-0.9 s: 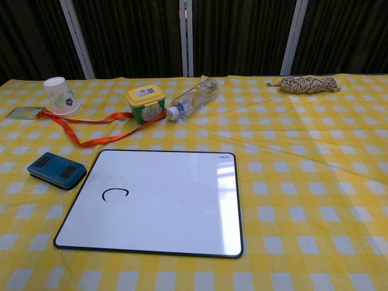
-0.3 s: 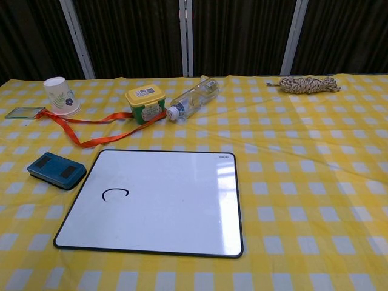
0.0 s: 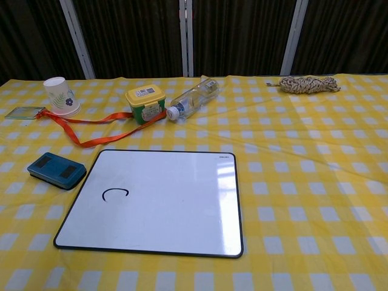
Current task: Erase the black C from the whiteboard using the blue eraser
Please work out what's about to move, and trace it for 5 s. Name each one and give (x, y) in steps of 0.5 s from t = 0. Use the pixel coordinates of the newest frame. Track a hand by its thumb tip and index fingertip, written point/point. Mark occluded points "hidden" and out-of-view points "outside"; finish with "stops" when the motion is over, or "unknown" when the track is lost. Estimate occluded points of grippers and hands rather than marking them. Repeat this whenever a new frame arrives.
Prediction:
blue eraser: (57, 171) (57, 171) (57, 171) (57, 171) (64, 158) (94, 142) (130, 175) (132, 184) (106, 177) (136, 197) (125, 187)
left robot hand: outside (8, 175)/(50, 132) (43, 182)/(78, 152) (54, 186)/(81, 162) (62, 172)/(84, 146) (95, 156)/(110, 124) (129, 190)/(147, 158) (132, 198)/(149, 169) (107, 190)/(122, 161) (136, 211)/(153, 180) (126, 201)/(142, 172)

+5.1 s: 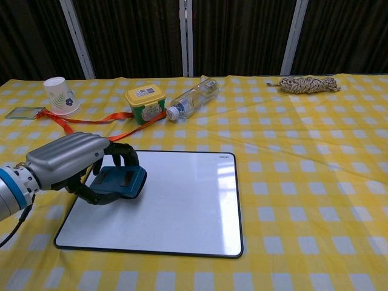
blue eraser: (119, 182) (131, 182) (159, 187) (126, 174) (153, 183) (145, 182) (135, 180) (141, 180) (102, 138) (24, 154) (30, 161)
left robot hand: (120, 195)/(136, 167) (133, 195)/(149, 168) (162, 201)/(177, 171) (129, 186)/(143, 158) (156, 196)/(170, 168) (149, 196)/(163, 168) (139, 194)/(152, 166) (145, 194)/(158, 165) (105, 152)/(117, 122) (27, 167)/(41, 139) (27, 176)/(48, 137)

